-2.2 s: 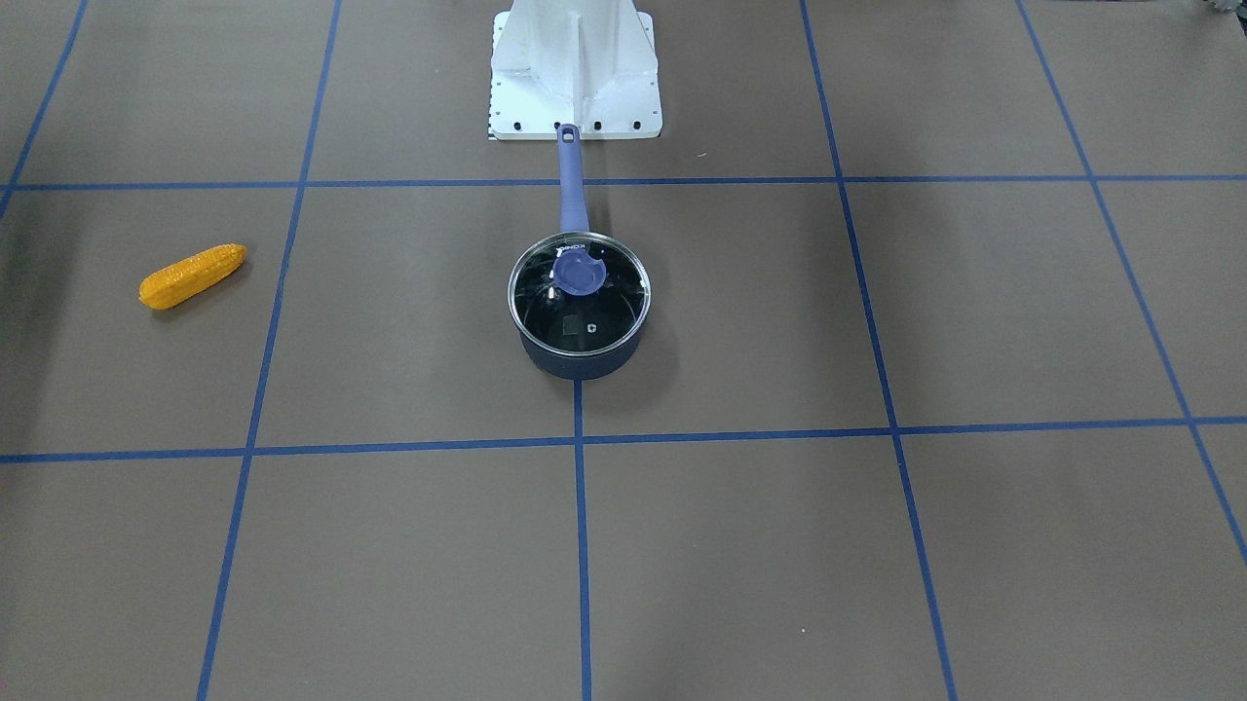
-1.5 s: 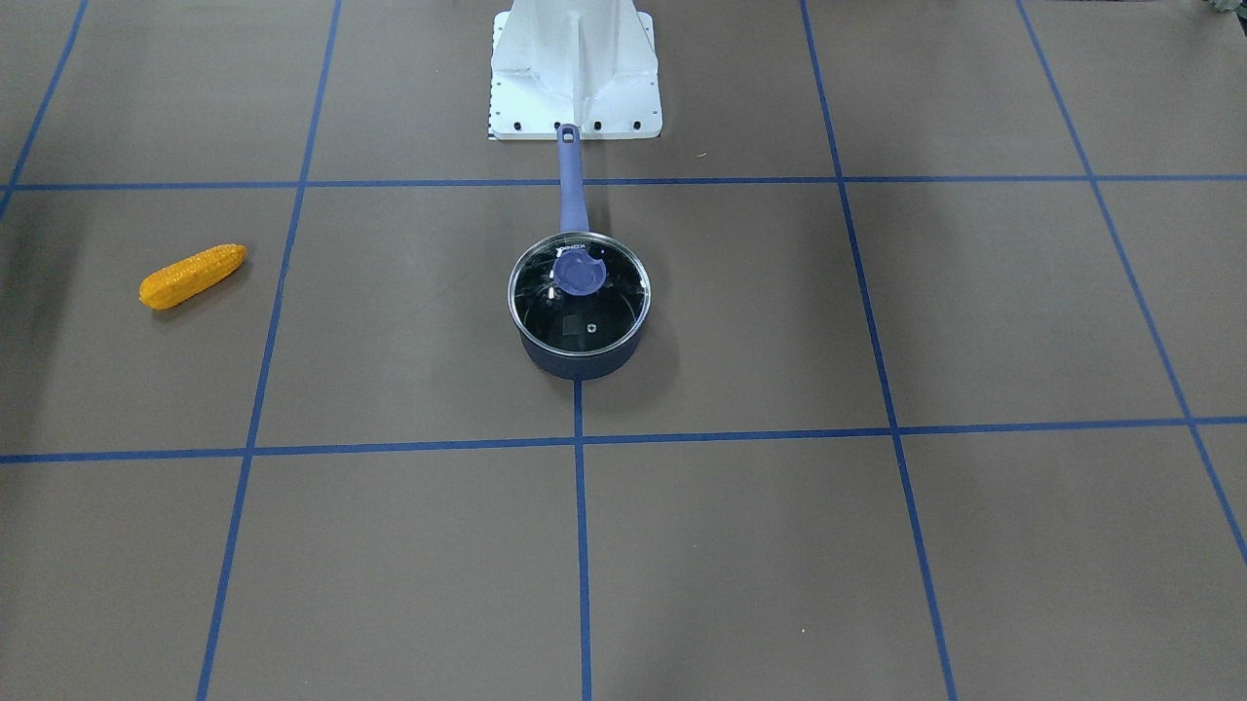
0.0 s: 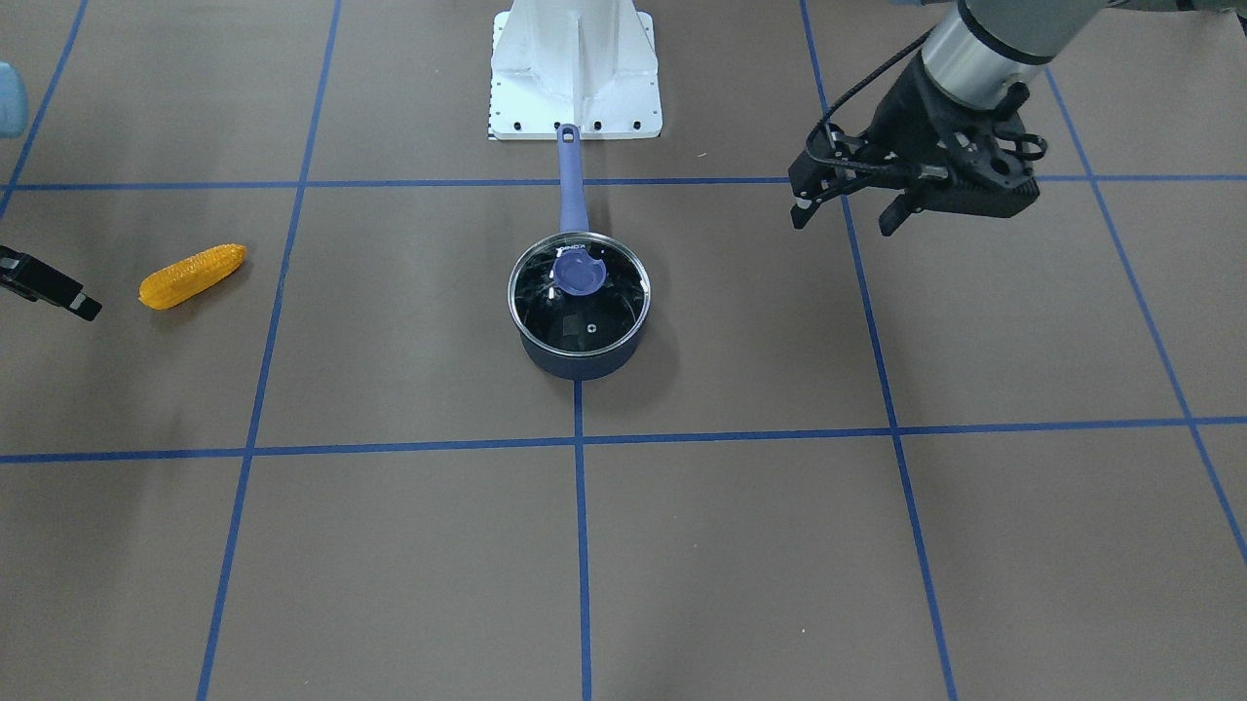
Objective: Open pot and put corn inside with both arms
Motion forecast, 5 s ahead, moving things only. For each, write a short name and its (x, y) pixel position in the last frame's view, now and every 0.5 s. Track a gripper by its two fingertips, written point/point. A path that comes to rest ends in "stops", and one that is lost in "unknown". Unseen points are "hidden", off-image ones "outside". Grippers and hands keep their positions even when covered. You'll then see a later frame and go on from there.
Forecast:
yellow corn cob: (193, 276) (193, 276) (193, 276) (190, 276) (187, 276) (187, 276) (188, 277) (186, 280) (158, 296) (131, 312) (128, 317)
robot's left gripper: (878, 233)/(798, 226) (766, 235)/(685, 233) (721, 247)/(640, 248) (700, 255)/(619, 258) (669, 270)/(590, 273) (664, 270)/(585, 274) (664, 270)/(585, 274) (660, 271)/(582, 274) (636, 271)/(560, 275) (624, 280)/(549, 287) (622, 283)/(549, 291)
robot's right gripper: (96, 314)/(45, 296) (159, 303)/(106, 281) (198, 277)/(143, 256) (217, 267)/(161, 247) (218, 268)/(162, 248) (225, 274)/(169, 254) (231, 282)/(178, 263) (205, 283)/(183, 275) (172, 297)/(151, 288) (156, 313)/(135, 304) (153, 322)/(133, 311)

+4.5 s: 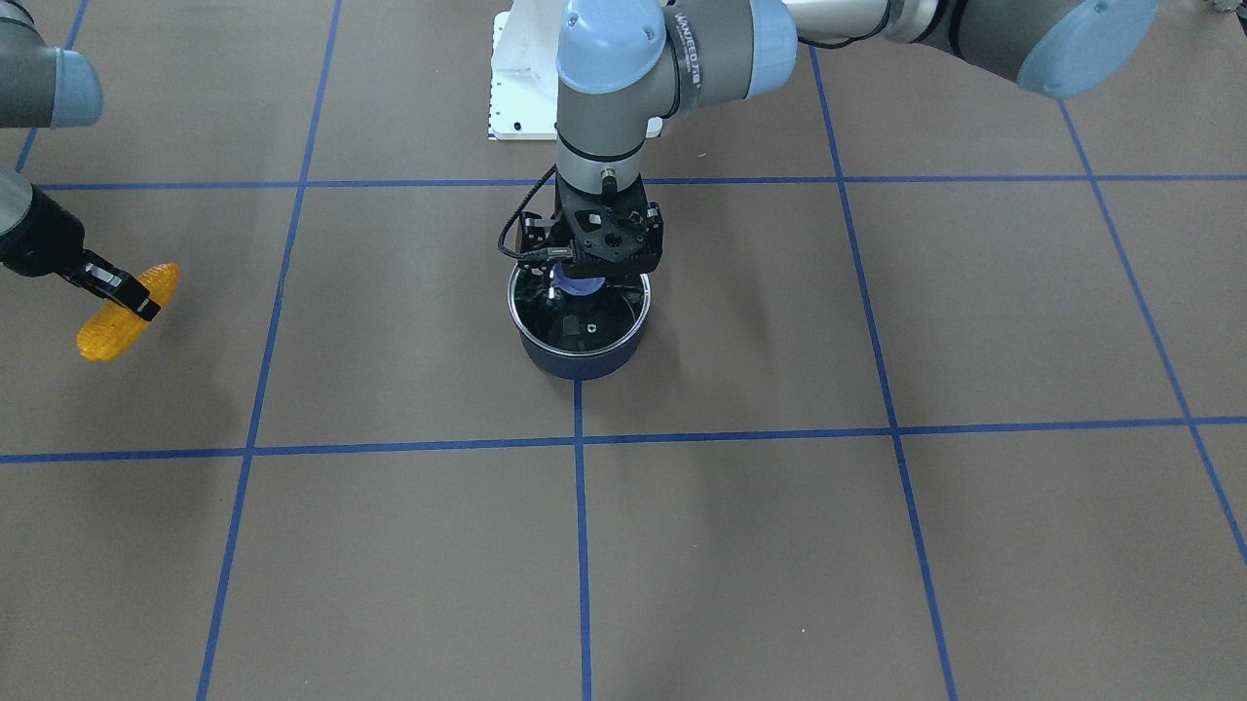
yellow corn cob: (129, 313) (128, 317) (127, 321) (146, 328) (183, 338) (224, 345) (347, 318) (447, 288) (534, 257) (561, 259) (561, 267)
glass lid with blue knob: (579, 292) (579, 292) (579, 292) (593, 292) (619, 292) (652, 293) (797, 305) (899, 321) (978, 337) (994, 333) (997, 330)
robot's left gripper: (624, 282)/(549, 288) (621, 283)/(549, 291) (616, 283)/(549, 290) (605, 283)/(555, 288) (600, 276)/(549, 279) (679, 280)/(627, 279) (827, 291)/(774, 283) (956, 317)/(903, 306) (1018, 336)/(969, 321) (1030, 325)/(984, 310) (1032, 324)/(986, 310)
robot's right gripper: (155, 315)/(135, 305) (153, 322)/(132, 311) (153, 325)/(133, 314) (153, 326)/(133, 316) (166, 335)/(145, 324) (250, 350)/(226, 337) (358, 329)/(334, 315) (500, 288)/(477, 276) (568, 259)/(544, 249) (592, 265)/(568, 255) (590, 269)/(566, 259)

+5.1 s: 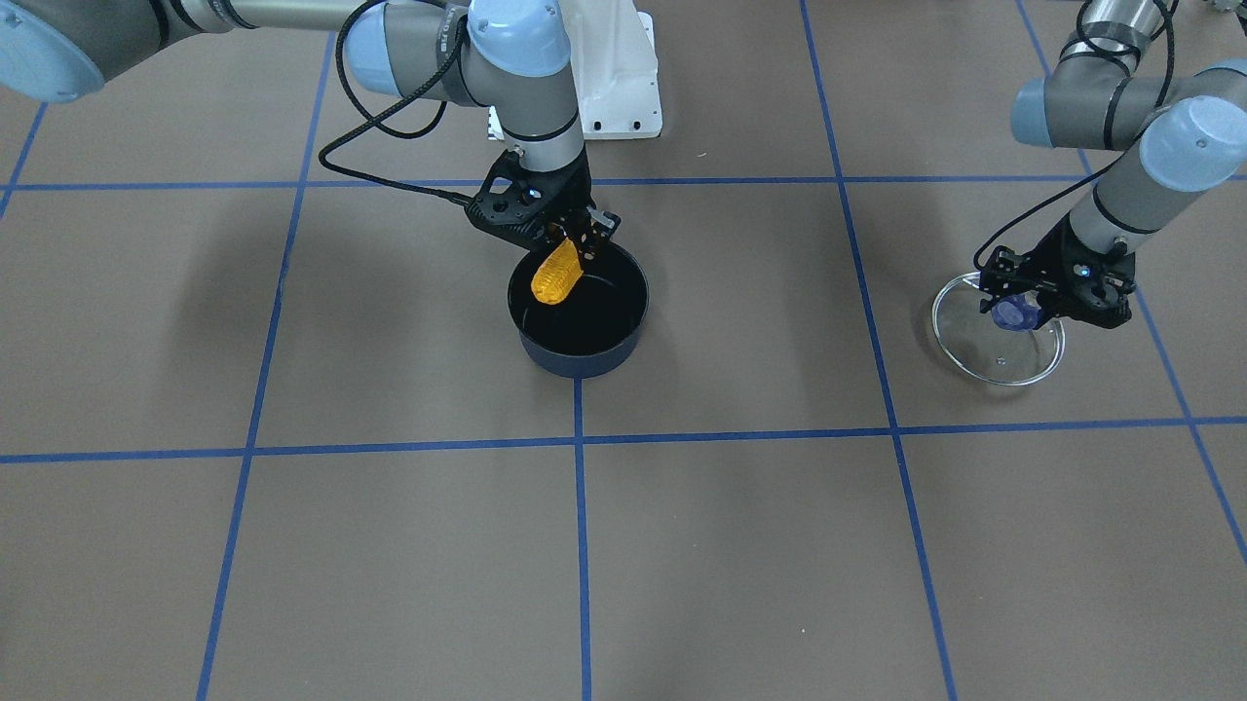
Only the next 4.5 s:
yellow corn cob: (561, 269) (562, 284) (562, 300) (563, 315) (584, 315) (593, 316) stops
robot's left gripper: (1032, 326)/(986, 311) (1041, 329)/(979, 310) (1042, 326)/(977, 305) (1068, 325)/(1004, 299) (1181, 324)/(1111, 294) outside/(1214, 276) outside outside stops
robot's right gripper: (589, 269)/(565, 259) (584, 273)/(561, 263) (583, 282)/(559, 272) (574, 317)/(507, 295) (394, 359)/(316, 342) (164, 379)/(74, 375) outside outside outside outside

